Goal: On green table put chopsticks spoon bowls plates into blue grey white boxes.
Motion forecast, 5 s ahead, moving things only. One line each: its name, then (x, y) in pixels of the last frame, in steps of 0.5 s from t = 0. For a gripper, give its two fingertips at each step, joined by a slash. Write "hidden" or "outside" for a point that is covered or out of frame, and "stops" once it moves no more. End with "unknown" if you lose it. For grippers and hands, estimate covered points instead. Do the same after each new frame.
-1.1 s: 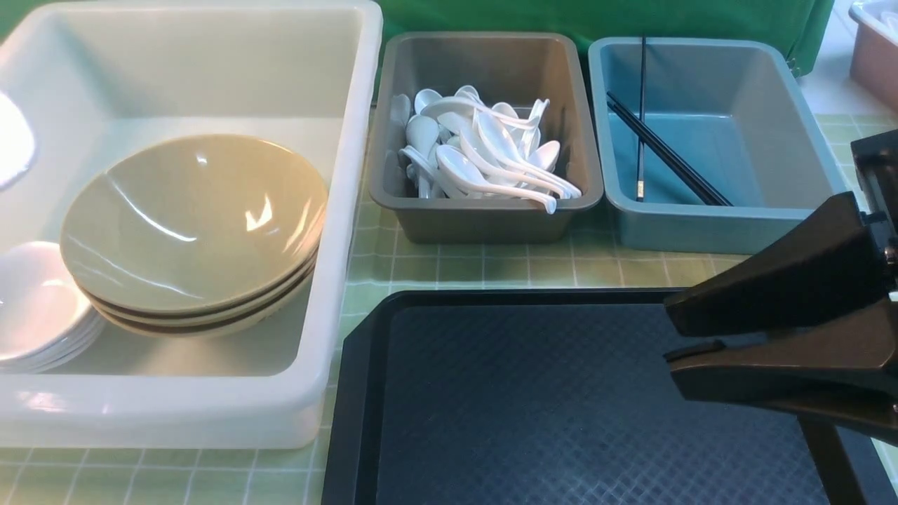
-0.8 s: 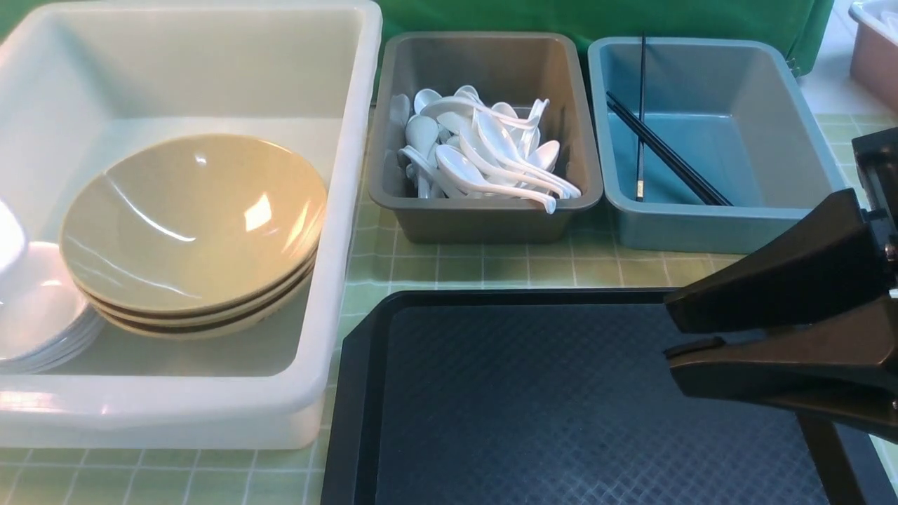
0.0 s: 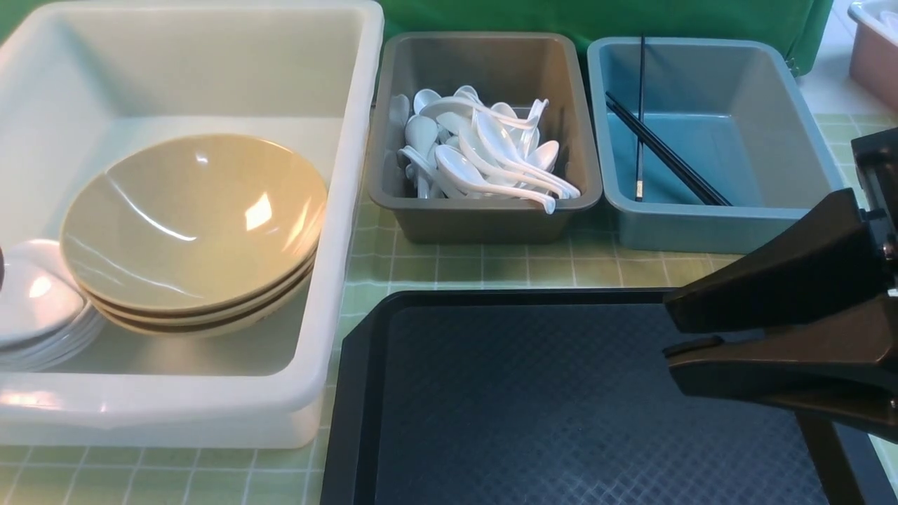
small white plate: (20, 293) (12, 316) stops
large white box: (168, 219) (150, 232) stops
stack of beige bowls: (195, 234) (178, 249) stops
robot's left gripper: outside outside outside (289, 232)/(290, 232) (166, 372)/(166, 372) (198, 470)/(198, 470) (222, 490)/(222, 490) (90, 393)/(90, 393) (66, 428)/(66, 428) stops
robot's right gripper: (682, 303)/(685, 257) (683, 308)/(685, 261) (679, 279)/(684, 235) (744, 110)/(770, 81) outside outside stops

